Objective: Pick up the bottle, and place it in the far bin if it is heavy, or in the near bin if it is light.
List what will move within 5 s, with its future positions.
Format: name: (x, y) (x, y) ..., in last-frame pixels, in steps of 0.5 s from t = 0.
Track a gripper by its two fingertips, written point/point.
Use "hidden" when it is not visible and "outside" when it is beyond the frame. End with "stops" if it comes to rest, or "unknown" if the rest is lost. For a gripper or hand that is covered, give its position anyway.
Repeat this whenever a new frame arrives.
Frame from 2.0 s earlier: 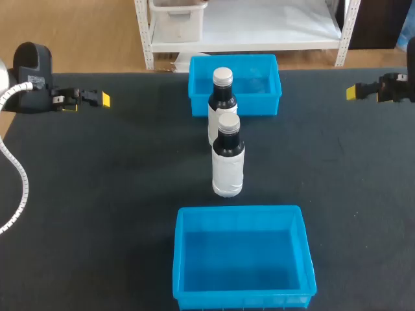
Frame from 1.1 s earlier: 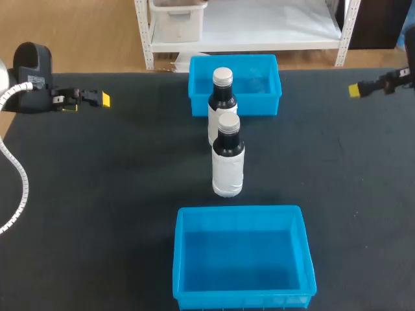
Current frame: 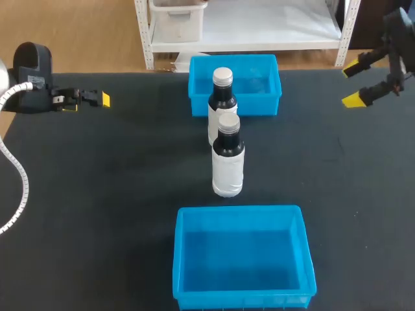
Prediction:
dark bottle with white label: (228, 157) (228, 157) (228, 157) (228, 157) (228, 157) (228, 157) (228, 157) (228, 157) (228, 157) (232, 156) (252, 141)
robot's right gripper: (345, 102)/(345, 75) (313, 124)/(314, 93) (272, 146)/(272, 114) (245, 152)/(242, 121) (229, 157)/(228, 126) (224, 156)/(223, 126) (223, 155)/(222, 127) (221, 150)/(220, 128) (221, 145)/(220, 131) (223, 145)/(223, 131) (242, 128)/(243, 114)

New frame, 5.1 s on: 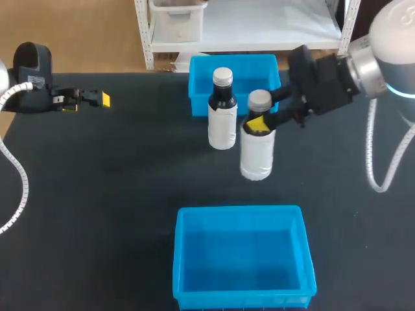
dark bottle with white label: (257, 138) (306, 124) (330, 122) (309, 145) (277, 174) (262, 176) (285, 136) (310, 84) (299, 43) (262, 33) (231, 39)
robot's right gripper: (250, 125)/(251, 111) (299, 109)/(301, 96) (327, 105)/(328, 90) (326, 119)/(322, 102) (279, 158)/(270, 138) (237, 177)/(227, 157) (274, 121)/(267, 106) (310, 65)/(308, 52) (295, 17)/(295, 6) (252, 13)/(254, 3) (223, 24)/(225, 14)

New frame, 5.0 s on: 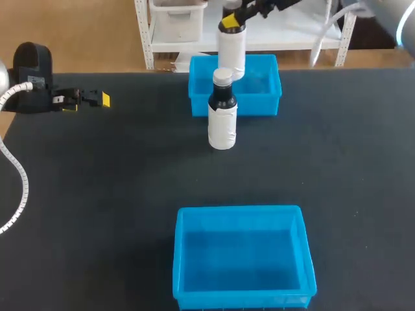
dark bottle with white label: (231, 39) (219, 53) (214, 62) stops
robot's right gripper: (223, 24)/(225, 14) (208, 43)/(211, 33) (206, 50)/(210, 40) (208, 51)/(214, 40) (224, 49)/(236, 30) (274, 66)/(271, 49) (268, 88)/(259, 70) (244, 102)/(233, 82) (228, 103)/(221, 81) (220, 106)/(216, 84) (216, 101)/(214, 89)

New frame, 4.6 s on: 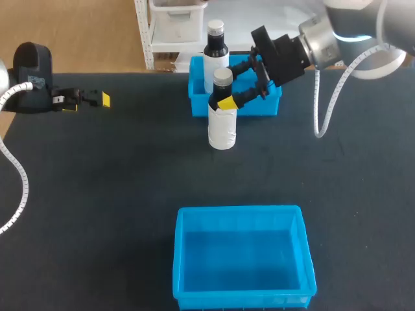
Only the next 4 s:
dark bottle with white label: (222, 111) (231, 108) (248, 105) (300, 100) (332, 111) (294, 157) (237, 204) (213, 225) (214, 233)
robot's right gripper: (219, 106)/(215, 84) (217, 100)/(215, 90) (241, 86)/(239, 76) (300, 80)/(298, 71) (342, 87)/(335, 75) (291, 142)/(280, 124) (230, 196)/(220, 175) (205, 219)/(195, 199) (210, 226)/(200, 208)

